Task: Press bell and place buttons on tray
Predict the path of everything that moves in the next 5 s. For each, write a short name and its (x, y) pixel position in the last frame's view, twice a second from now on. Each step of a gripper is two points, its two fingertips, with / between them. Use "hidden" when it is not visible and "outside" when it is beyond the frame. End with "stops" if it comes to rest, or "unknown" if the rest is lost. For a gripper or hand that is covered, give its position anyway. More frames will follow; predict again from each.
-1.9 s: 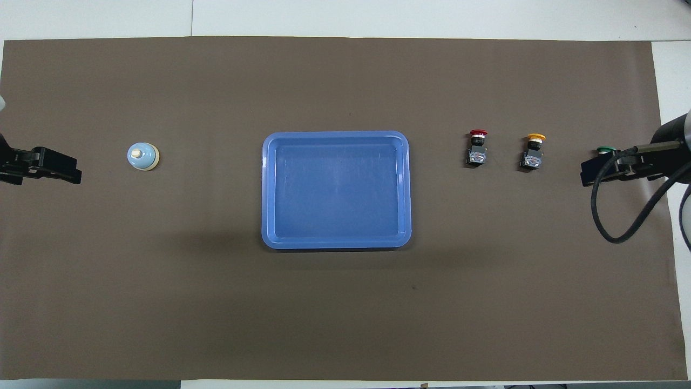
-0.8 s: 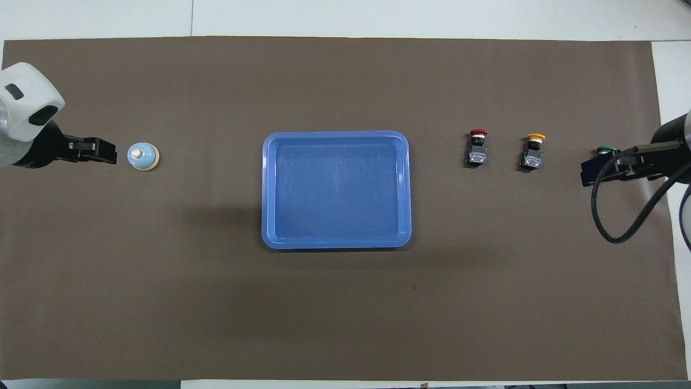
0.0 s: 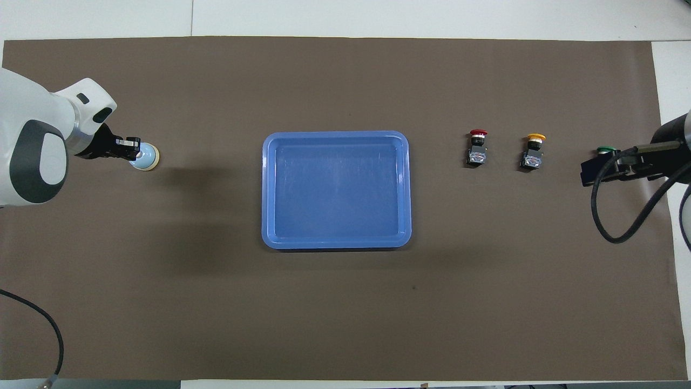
red push button: (477, 148) (477, 148) (477, 148) (477, 148) (477, 148) (477, 148) (477, 148) (477, 148) (476, 148) (473, 146) (436, 143)
robot's left gripper: (132, 154)/(132, 154) (137, 153)/(136, 153) (135, 153)/(134, 154) (118, 148)/(118, 148) (73, 163)/(61, 164) (61, 183)/(5, 188) stops
robot's right gripper: (649, 173)/(587, 178) (652, 173)/(590, 178) (652, 173)/(590, 178) (652, 174)/(590, 179) (631, 161)/(573, 167) (560, 144)/(513, 148) (512, 141)/(472, 145) (496, 143)/(459, 146) (489, 150)/(459, 152) (481, 153)/(465, 154) (464, 147)/(446, 148)

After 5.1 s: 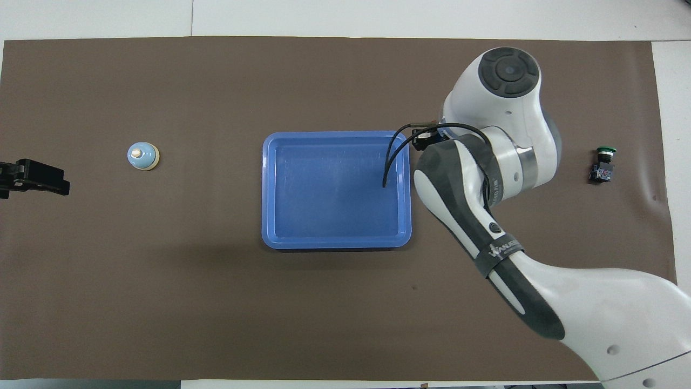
red push button: (428, 143) hidden hidden hidden (379, 185) (379, 185) (379, 185) (379, 185) (379, 185) (379, 185) hidden
yellow push button: hidden (532, 152) (532, 152) (532, 152) hidden (532, 152) (532, 152) (532, 152) (527, 149) (496, 133) hidden
robot's right gripper: (450, 149)/(432, 149) (396, 176)/(379, 175) (390, 188)/(374, 187) (395, 192)/(365, 190) (470, 154)/(428, 146) (564, 142)/(522, 134) (559, 150)/(521, 143) (546, 157)/(514, 150) (536, 157)/(520, 154) (502, 142)/(484, 140) (403, 166)/(385, 164)

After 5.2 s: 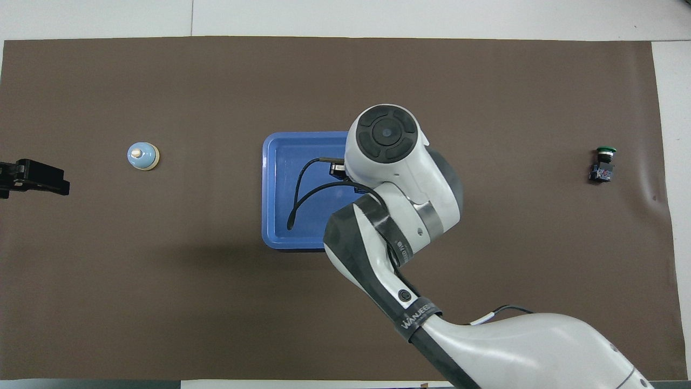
green push button: (604, 164) (604, 164) (604, 164) (604, 164) hidden (604, 164) (604, 164) (604, 164) (602, 163) (557, 141) hidden
robot's right gripper: (375, 180)/(357, 178) (352, 193)/(336, 191) (355, 200)/(333, 197) (406, 171)/(366, 159) (540, 136)/(496, 125) (635, 146)/(591, 138) (636, 163)/(595, 155) (627, 173)/(588, 165) (612, 171)/(595, 169) (579, 147)/(561, 147) (478, 147)/(459, 146)

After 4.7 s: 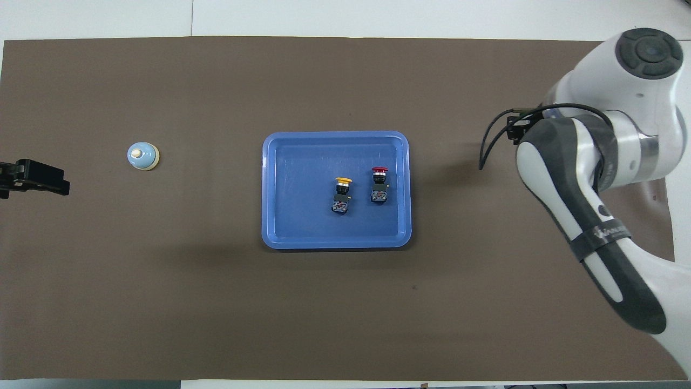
green push button: (523, 126) hidden hidden hidden hidden hidden (304, 207) stops
robot's right gripper: (536, 140)/(516, 139) (420, 162)/(401, 160) (337, 189)/(319, 186) (318, 200)/(301, 198) (314, 214)/(298, 213) (337, 196)/(299, 188) (435, 137)/(392, 128) (544, 122)/(495, 123) (624, 143)/(565, 145) (656, 178)/(592, 179) (660, 171)/(598, 171)

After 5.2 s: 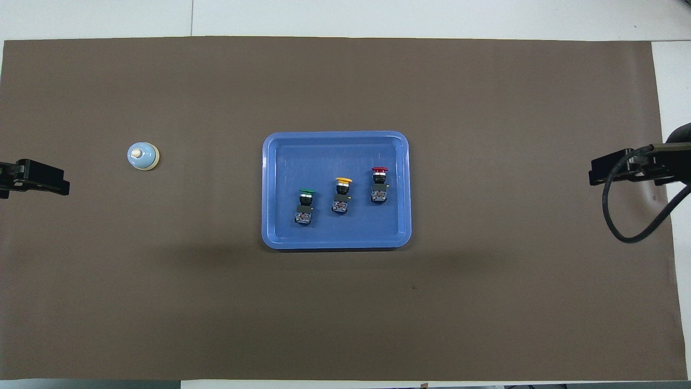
robot's left gripper: (63, 188)/(7, 192) (70, 175)/(40, 177) (96, 152)/(96, 152) (123, 144)/(122, 144) (132, 148)/(132, 148) (131, 149)/(131, 149) (81, 149)/(64, 151) (56, 189)/outside (65, 188)/(8, 195) stops

